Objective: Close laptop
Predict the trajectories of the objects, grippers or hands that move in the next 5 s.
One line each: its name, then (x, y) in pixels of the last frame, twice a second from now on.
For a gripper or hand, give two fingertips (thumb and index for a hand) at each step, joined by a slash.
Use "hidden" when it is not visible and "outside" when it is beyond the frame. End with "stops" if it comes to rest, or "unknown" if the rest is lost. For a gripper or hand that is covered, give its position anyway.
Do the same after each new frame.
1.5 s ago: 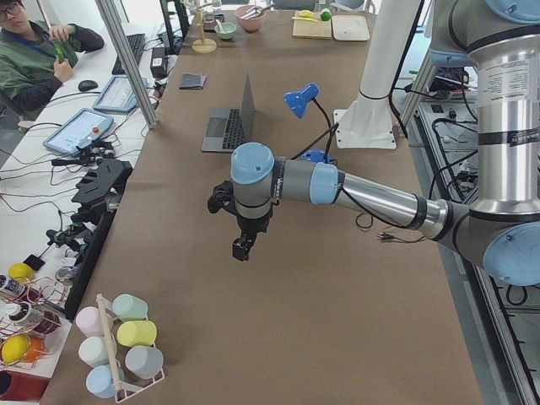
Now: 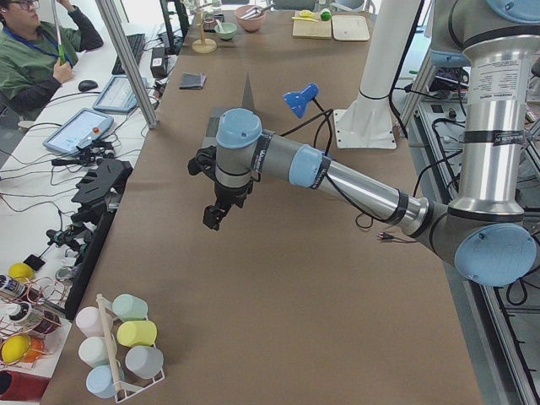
hand on the right: (56, 3)/(53, 0) (62, 2)/(59, 0) (69, 2)/(64, 0) (70, 2)/(65, 0) (67, 2)/(61, 0) (64, 2)/(58, 1) (56, 18)/(55, 21) (50, 31)/(52, 36) (49, 19)/(47, 20) (48, 10)/(44, 8) (48, 10)/(44, 8)
robot's left gripper: (217, 227)/(239, 207) (208, 222)/(231, 204) (211, 205)/(228, 182) (221, 171)/(231, 148) (229, 141)/(235, 119) (242, 127)/(245, 110) (251, 116)/(252, 112) (253, 115)/(253, 115) (256, 114)/(256, 114) (255, 113)/(255, 113) (249, 114)/(249, 114)
robot's right gripper: outside outside outside (269, 1)/outside (262, 24)/(265, 19) (267, 47)/(270, 42) (273, 57)/(273, 57) (269, 67)/(269, 67) (262, 75)/(262, 75) (257, 80)/(257, 80) (253, 83)/(253, 83)

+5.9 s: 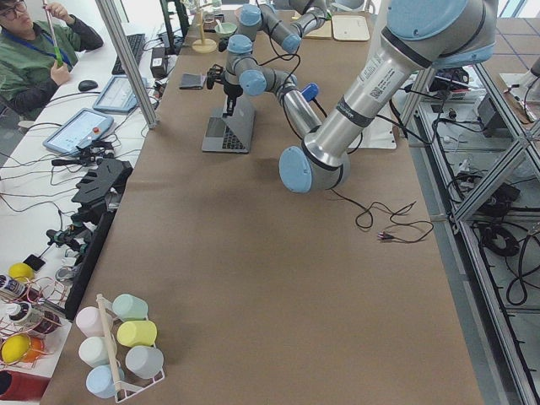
hand on the right: (48, 10)/(44, 8) (48, 10)/(43, 8) (47, 10)/(42, 8) (47, 10)/(42, 8) (46, 10)/(41, 8) (46, 10)/(41, 8) (47, 9)/(42, 7) (48, 7)/(44, 4) (49, 6)/(45, 2) (52, 4)/(48, 0) (56, 3)/(52, 0)
robot's left gripper: (228, 116)/(228, 116) (215, 122)/(215, 122) (207, 131)/(207, 131) (203, 138)/(203, 138) (207, 141)/(207, 141) (209, 144)/(209, 144) (210, 143)/(210, 143) (210, 130)/(211, 128) (220, 126)/(225, 114) (218, 140)/(228, 124) (218, 203)/(233, 183)
robot's right gripper: (236, 88)/(236, 88) (224, 94)/(224, 94) (218, 99)/(218, 99) (214, 104)/(214, 104) (212, 108)/(212, 108) (214, 111)/(214, 111) (214, 112)/(214, 112) (213, 101)/(214, 100) (229, 67)/(233, 62) (252, 32)/(254, 25) (275, 7)/(275, 0)

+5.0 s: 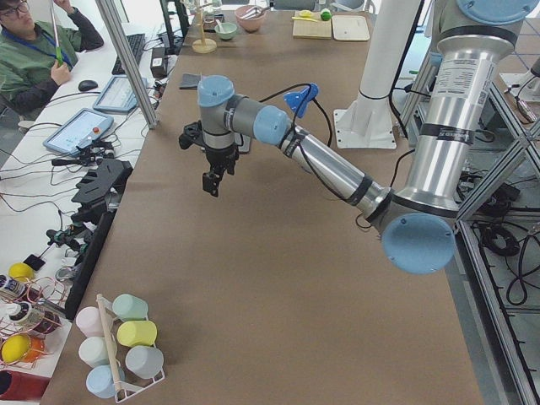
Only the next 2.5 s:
stick with green handle: (56, 35) (59, 35) (63, 35) (68, 35) stops
hand on the right: (56, 3)/(51, 0) (64, 2)/(60, 0) (73, 2)/(67, 0) outside outside outside
robot's left gripper: (216, 198)/(231, 178) (235, 247)/(247, 223) (238, 258)/(249, 232) (239, 259)/(250, 233) (245, 265)/(254, 238) (245, 265)/(255, 238)
robot's right gripper: (273, 8)/(273, 1) (289, 4)/outside stops

